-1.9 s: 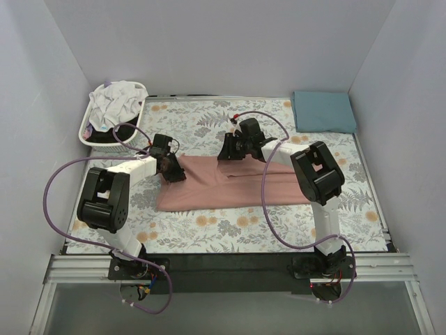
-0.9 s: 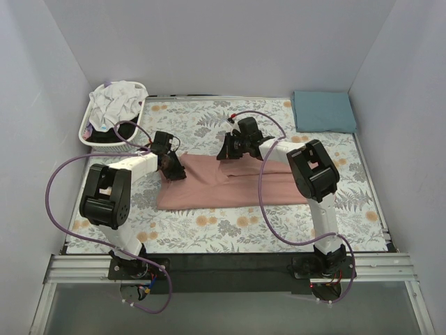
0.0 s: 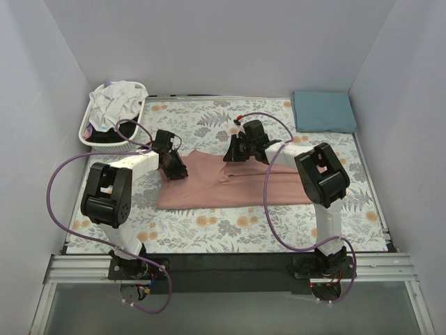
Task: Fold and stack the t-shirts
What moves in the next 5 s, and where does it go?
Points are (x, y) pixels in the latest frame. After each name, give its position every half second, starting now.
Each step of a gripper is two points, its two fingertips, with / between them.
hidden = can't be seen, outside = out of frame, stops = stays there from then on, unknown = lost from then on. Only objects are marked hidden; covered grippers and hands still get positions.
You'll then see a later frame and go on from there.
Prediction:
robot's left gripper: (185, 175)/(186, 172) (184, 151)/(189, 144) (196, 149)/(200, 144) (199, 149)/(199, 149) (195, 145)/(195, 145) (192, 148)/(192, 148) (190, 150)/(190, 150) (188, 161)/(188, 161) (185, 170)/(187, 168) (182, 183)/(186, 175) (185, 177)/(186, 174)
robot's right gripper: (225, 158)/(225, 158) (224, 161)/(224, 161) (223, 161)/(223, 161) (223, 161)/(223, 161) (222, 160)/(222, 160) (221, 158)/(221, 158) (217, 165)/(217, 165) (218, 174)/(219, 174) (216, 182)/(218, 181) (216, 199)/(220, 196) (215, 188)/(219, 184)

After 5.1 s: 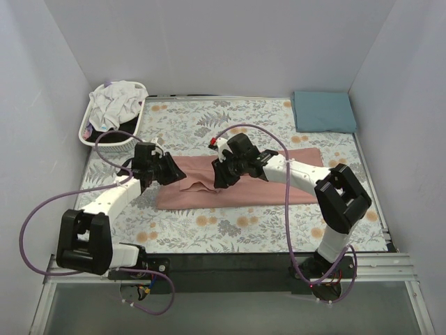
pink t-shirt with pixel print: (240, 180) (240, 180) (240, 180) (240, 180) (241, 179) (242, 181) (237, 195) (236, 196) (235, 194) (245, 180) (248, 174)
robot's left gripper: (186, 176)/(187, 173) (200, 185)/(201, 184) (191, 183)/(191, 183) (190, 180)/(190, 180) (177, 178)/(180, 170) (170, 183)/(171, 179) (178, 142)/(182, 134) (160, 154)/(168, 135) (161, 187)/(171, 170) (162, 188)/(172, 171) (163, 190)/(173, 173)
robot's right gripper: (214, 186)/(218, 182) (214, 180)/(216, 179) (216, 181)/(219, 180) (220, 171)/(223, 171) (237, 169)/(243, 167) (254, 195)/(260, 193) (230, 208)/(235, 204) (195, 161)/(200, 157) (197, 153)/(202, 151) (226, 127)/(232, 126) (227, 134)/(233, 133)

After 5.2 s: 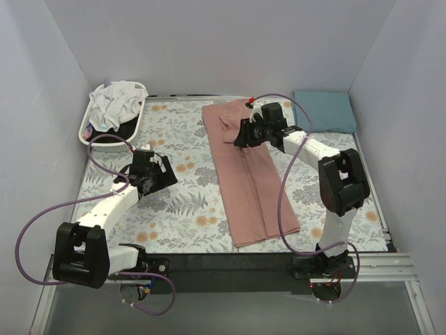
pink t-shirt with pixel print: (248, 174) (241, 173) (235, 171) (234, 171) (234, 171) (234, 171) (234, 171) (233, 174) (231, 179) (232, 165) (232, 156)
robot's left gripper: (164, 190)/(174, 174) (164, 190)/(174, 174) (164, 188)/(173, 172) (185, 206)/(197, 189) (193, 233)/(206, 218) (195, 235)/(208, 223) (200, 234)/(206, 229) (206, 234)/(206, 234) (203, 245)/(203, 245) (210, 177)/(210, 177) (205, 155)/(205, 155)
robot's right gripper: (234, 143)/(240, 142) (224, 196)/(230, 193) (200, 187)/(205, 183) (242, 206)/(252, 202) (262, 230)/(274, 227) (263, 233)/(270, 232) (266, 234)/(266, 234) (266, 234)/(266, 234) (267, 250)/(267, 250) (262, 183)/(263, 183) (264, 160)/(264, 160)

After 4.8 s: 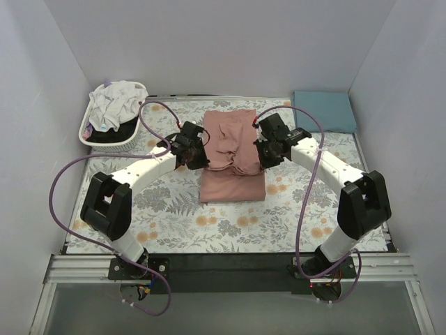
pink t-shirt with pixel print: (232, 157) (232, 154) (232, 154) (232, 154) (232, 154) (229, 161) (227, 163) (227, 165) (226, 167) stops
robot's left gripper: (208, 163)/(208, 163) (206, 153)/(206, 153) (205, 154)/(206, 154) (209, 158)/(211, 154) (219, 185)/(220, 184) (214, 194)/(214, 193) (211, 197)/(212, 196) (210, 203)/(211, 202) (210, 188)/(211, 186) (200, 202)/(200, 202) (194, 202)/(195, 200)
robot's right gripper: (262, 167)/(263, 167) (263, 156)/(263, 156) (260, 158)/(262, 157) (259, 152)/(263, 151) (242, 171)/(245, 170) (239, 137)/(243, 136) (219, 173)/(221, 171) (211, 153)/(213, 152) (231, 168)/(235, 167) (245, 207)/(248, 208) (229, 204)/(231, 204)

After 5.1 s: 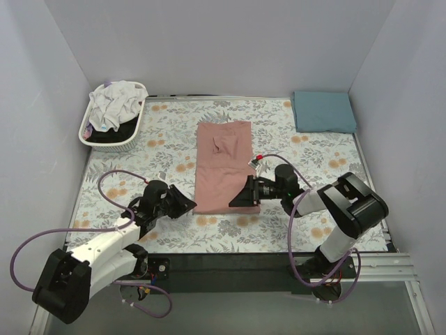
pink t-shirt with pixel print: (225, 168) (225, 168) (226, 167) (226, 167) (226, 167) (226, 167) (226, 167) (226, 167) (226, 168) (226, 171) (226, 215)
robot's left gripper: (194, 202)/(194, 200) (188, 206)/(191, 193) (187, 203)/(193, 186) (191, 205)/(201, 190) (192, 206)/(202, 193) (190, 210)/(201, 197) (195, 211)/(204, 201) (197, 211)/(202, 207) (199, 211)/(201, 208) (203, 215)/(203, 215) (201, 257)/(201, 257)
robot's right gripper: (229, 204)/(231, 204) (214, 207)/(217, 209) (230, 197)/(239, 196) (254, 208)/(267, 207) (253, 209)/(264, 207) (253, 208)/(258, 207) (255, 208)/(255, 208) (254, 208)/(254, 208) (254, 208)/(254, 208) (253, 214)/(253, 214) (262, 257)/(262, 257)

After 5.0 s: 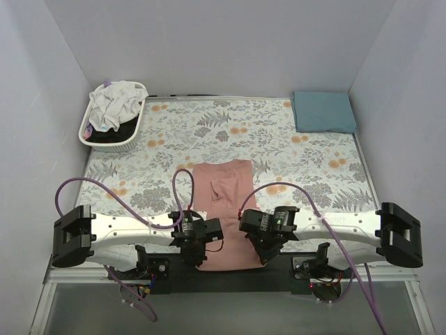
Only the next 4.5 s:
pink t-shirt with pixel print: (226, 216) (227, 196) (226, 189) (225, 187) stops
robot's left gripper: (200, 260)/(200, 260) (208, 207)/(208, 207) (200, 174)/(200, 174) (197, 172)/(197, 172) (192, 173)/(197, 165) (208, 176)/(208, 176) (203, 163)/(203, 163) (201, 160)/(201, 158) (215, 166)/(216, 163) (235, 169)/(236, 167)
robot's right gripper: (262, 260)/(262, 260) (256, 206)/(256, 206) (251, 169)/(251, 169) (250, 170)/(250, 170) (255, 165)/(262, 164) (234, 174)/(238, 172) (242, 157)/(246, 158) (252, 178)/(256, 178) (254, 195)/(258, 196) (254, 197)/(254, 197)

